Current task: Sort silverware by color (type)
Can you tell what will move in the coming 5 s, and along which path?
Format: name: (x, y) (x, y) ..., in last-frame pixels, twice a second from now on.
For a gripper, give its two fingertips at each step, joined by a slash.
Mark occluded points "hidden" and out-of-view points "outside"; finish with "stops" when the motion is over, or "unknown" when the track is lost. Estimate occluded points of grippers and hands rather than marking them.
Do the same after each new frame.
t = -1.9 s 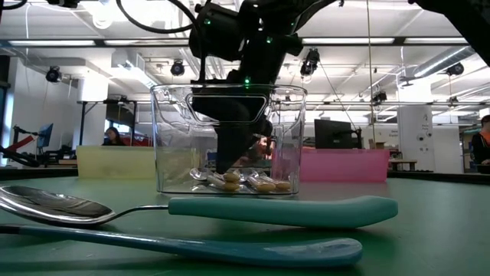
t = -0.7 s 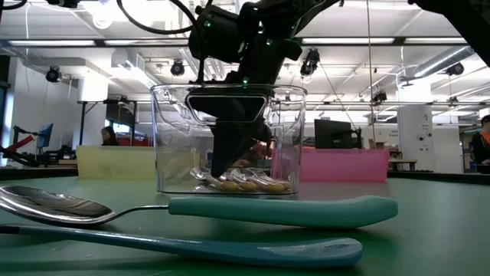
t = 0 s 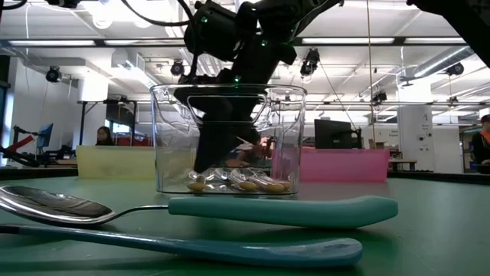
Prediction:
robot's right gripper: (200, 171)/(200, 171) (213, 161)/(214, 161) (210, 91)/(210, 91) (233, 28)/(233, 28) outside outside (196, 43)/(196, 43) (190, 162)/(190, 162) (162, 161)/(167, 160) (160, 161)/(166, 159) (149, 151)/(159, 149)

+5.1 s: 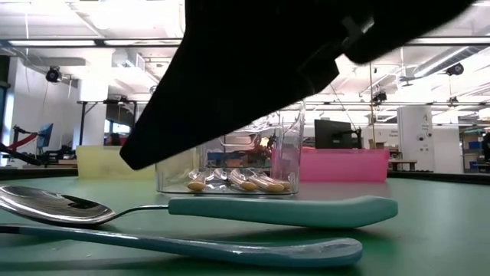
spoon with mint green handle: (196, 209) (196, 209) (196, 211) (202, 158) (227, 76) (270, 16) (296, 57) (315, 87) (315, 105) (315, 121) (320, 144)
robot's right gripper: (147, 152)/(160, 148) (158, 212)/(170, 198) (158, 237)/(165, 226) (163, 223)/(165, 219) (179, 73)/(180, 74) outside (274, 66)/(274, 66) (306, 101)/(306, 100) (306, 113)/(306, 113) (305, 128)/(305, 128) (308, 150)/(308, 150)

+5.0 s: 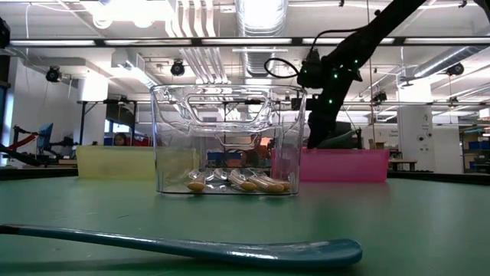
robot's right gripper: (308, 150)/(308, 150) (310, 156)/(310, 156) (309, 152)/(309, 152) (308, 157)/(308, 157) (310, 161)/(310, 161) (310, 161)/(310, 161) (315, 166)/(315, 166) stops

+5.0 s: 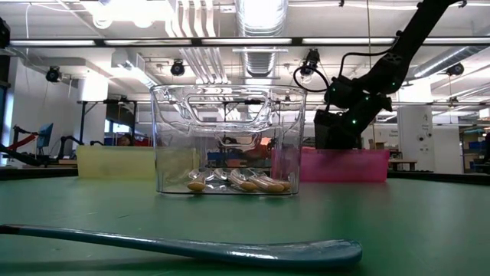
robot's left gripper: outside outside outside outside outside outside outside (86, 92)/(43, 75) (135, 153)/(74, 157) (132, 201)/(68, 224) (116, 233)/(77, 257)
robot's right gripper: (316, 167)/(316, 167) (314, 161)/(315, 161) (304, 105)/(305, 108) (299, 56)/(298, 61) (322, 17)/(318, 25) outside (458, 11)/(440, 29) outside outside outside/(487, 81) outside/(476, 84)

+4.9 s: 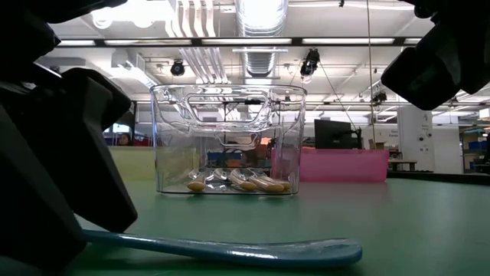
spoon with glossy blue handle: (145, 243) (134, 230) (124, 168) hidden (104, 12) (107, 38) (115, 59) (125, 72) (134, 92) (138, 114) (149, 126)
robot's left gripper: (119, 230)/(73, 257) (101, 243)/(96, 246) (85, 185)/(84, 185) (58, 14)/(58, 13) (101, 9)/(101, 9) (114, 50)/(114, 50) (131, 65)/(131, 65) (138, 75)/(138, 75) (140, 97)/(140, 97) (139, 122)/(139, 122) (153, 132)/(153, 132)
robot's right gripper: outside/(478, 83) (476, 75)/(455, 88) (449, 78)/(431, 88) (422, 50)/(406, 60) (365, 34)/(354, 43) (331, 52)/(324, 58) (301, 45)/(297, 50) (281, 36)/(278, 40) (277, 52)/(275, 55) stops

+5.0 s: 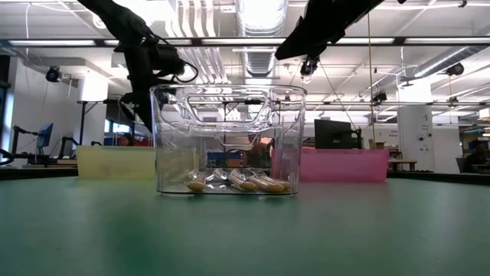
spoon with glossy blue handle: (149, 126) (149, 136) (147, 147) (145, 155) (143, 158) (142, 163) (140, 168) (140, 169) (139, 170) stops
robot's left gripper: (153, 132)/(153, 132) (153, 141)/(153, 141) (154, 152)/(154, 152) (157, 156)/(157, 156) (152, 160)/(152, 160) (149, 168)/(149, 168) (148, 171)/(148, 171) (149, 171)/(149, 171) (151, 165)/(151, 166) (147, 163)/(148, 164) (142, 159)/(143, 159)
robot's right gripper: (278, 54)/(276, 57) (277, 54)/(276, 57) (277, 54)/(276, 57) (278, 54)/(276, 57) (278, 54)/(276, 57) (277, 54)/(276, 57) (277, 54)/(276, 57) (277, 54)/(276, 57) (277, 54)/(276, 57) (274, 61)/(273, 63) (273, 82)/(274, 83)

